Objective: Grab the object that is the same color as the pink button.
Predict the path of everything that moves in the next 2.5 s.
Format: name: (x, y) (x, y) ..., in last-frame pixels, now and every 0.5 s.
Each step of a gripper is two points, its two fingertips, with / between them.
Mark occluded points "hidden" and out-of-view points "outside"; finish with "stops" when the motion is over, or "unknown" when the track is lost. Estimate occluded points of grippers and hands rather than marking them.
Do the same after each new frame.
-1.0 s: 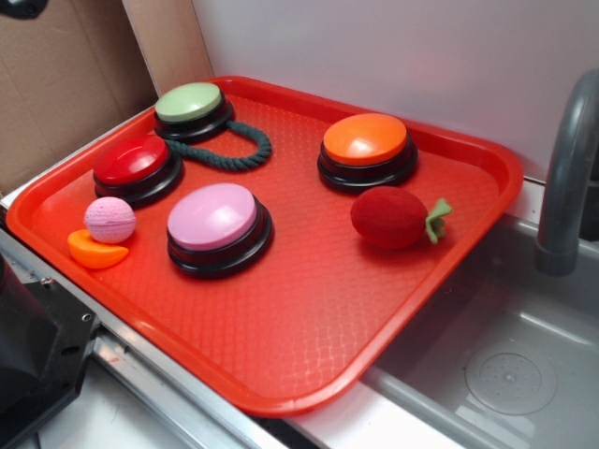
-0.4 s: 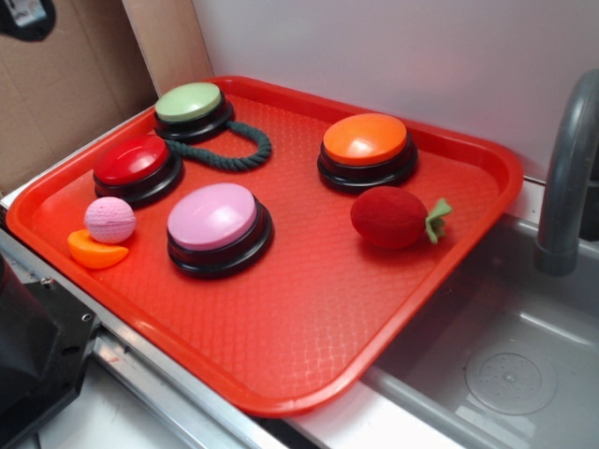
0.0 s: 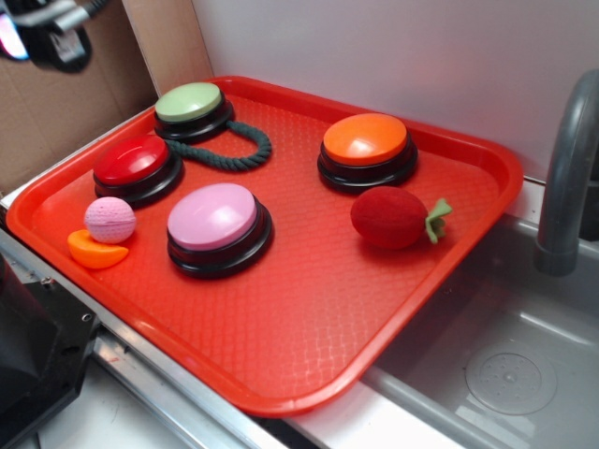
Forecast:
pink ball: (110, 220) (110, 220) (110, 220) (108, 221) (114, 195) (130, 127)
robot's right gripper: (29, 62)/(74, 71) (66, 136)/(112, 145) (80, 202)/(125, 213) (84, 228)/(126, 237) (89, 225)/(119, 230) (112, 151)/(141, 154)

